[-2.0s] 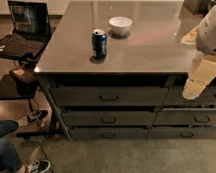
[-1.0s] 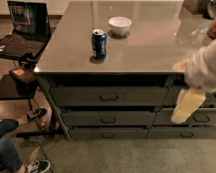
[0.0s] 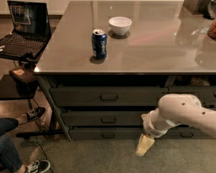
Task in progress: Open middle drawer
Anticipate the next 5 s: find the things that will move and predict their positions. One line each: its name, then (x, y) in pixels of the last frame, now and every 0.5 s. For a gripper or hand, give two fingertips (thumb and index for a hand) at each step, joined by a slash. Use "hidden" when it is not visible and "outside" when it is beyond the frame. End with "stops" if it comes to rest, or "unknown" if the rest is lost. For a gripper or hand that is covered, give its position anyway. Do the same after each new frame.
robot gripper: (142, 116)/(138, 154) (139, 121)/(136, 160) (136, 126)/(133, 166) (134, 122)/(131, 161) (136, 119)/(131, 155) (135, 112)/(129, 146) (134, 112)/(128, 146) (132, 109)/(127, 140) (133, 107)/(127, 138) (130, 109)/(122, 140) (128, 110)/(118, 140)
human hand: outside outside outside outside (1, 157)/(5, 158) outside (1, 159)/(6, 166) outside (1, 165)/(6, 166) outside (1, 159)/(10, 168)

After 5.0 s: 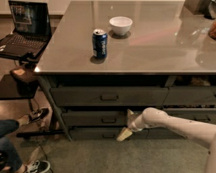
gray drawer with metal handle: (109, 118) (109, 118) (109, 118) (109, 118) (109, 118) (109, 118) (109, 119) (109, 120) (109, 121) (109, 123) (109, 124)
black handheld controller: (1, 159) (26, 145) hidden hidden hidden hidden hidden hidden hidden hidden hidden
robot gripper: (128, 110)/(118, 140) (126, 109)/(117, 138) (121, 108)/(112, 134) (121, 108)/(112, 134) (121, 108)/(112, 132) (119, 110)/(112, 130) (117, 112)/(113, 127) (117, 114)/(113, 128) (117, 116)/(114, 129) (117, 119)/(115, 129) (118, 121)/(116, 130)
human hand: (1, 159)/(10, 168) (24, 139)/(37, 152) outside outside outside outside outside outside outside outside outside

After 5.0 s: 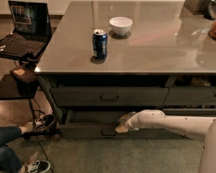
robot gripper: (118, 121)/(116, 130) (118, 122)/(117, 128) (118, 122)/(117, 129) (119, 124)/(119, 129) (120, 124)/(120, 127) (120, 124)/(120, 127) (120, 124)/(120, 127) (123, 120)/(117, 136) (129, 111)/(117, 142) (131, 110)/(117, 138) (131, 109)/(117, 135)

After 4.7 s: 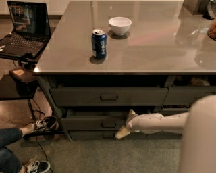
robot gripper: (131, 109)/(116, 137) (131, 109)/(117, 134) (131, 108)/(117, 132) (130, 109)/(117, 130) (128, 111)/(118, 128) (126, 113)/(118, 127) (126, 116)/(119, 129) (126, 118)/(119, 131) stops

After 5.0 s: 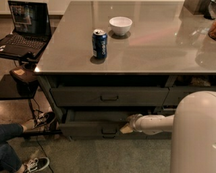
gray drawer with metal handle: (109, 123) (109, 125) (109, 125) (109, 126) (109, 128) (109, 129) (109, 130) (109, 131) (109, 132) (109, 133) (109, 135)
robot gripper: (127, 119)/(121, 131) (128, 123)/(121, 135) (128, 124)/(122, 137) (128, 125)/(122, 138) (128, 128)/(122, 142) (129, 130)/(122, 143) (130, 133)/(122, 146) (130, 135)/(122, 149) (130, 137)/(122, 152) (129, 139)/(122, 154) (128, 142)/(122, 156)

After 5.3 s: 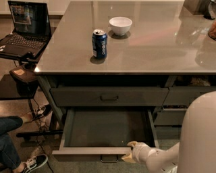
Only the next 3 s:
gray drawer with metal handle: (109, 135) (109, 137) (109, 139) stops
robot gripper: (128, 144)/(122, 158) (128, 147)/(123, 162) (129, 150)/(123, 165) (129, 153)/(123, 168) (130, 154)/(124, 169) (130, 153)/(124, 168) (133, 150)/(125, 168)

